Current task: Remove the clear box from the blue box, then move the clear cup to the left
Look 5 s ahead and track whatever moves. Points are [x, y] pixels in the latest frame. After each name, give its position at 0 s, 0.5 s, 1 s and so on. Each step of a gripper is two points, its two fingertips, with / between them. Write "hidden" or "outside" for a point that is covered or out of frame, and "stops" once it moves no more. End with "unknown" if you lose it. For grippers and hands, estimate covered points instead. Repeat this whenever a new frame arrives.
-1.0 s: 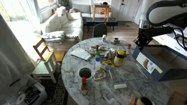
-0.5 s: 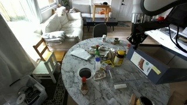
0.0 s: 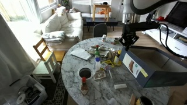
blue shoebox: [151, 65] [144, 66] [137, 67] [134, 67] [131, 66] [131, 66] stops
gripper: [127, 50]/[127, 50] [118, 54]/[118, 54] [112, 53]/[111, 53] [109, 53]/[108, 53] [107, 53]/[106, 53] [106, 53]/[106, 53] [107, 52]/[102, 53] [114, 46]/[103, 49] [127, 37]/[116, 40] [135, 29]/[124, 30] [146, 20]/[135, 21]

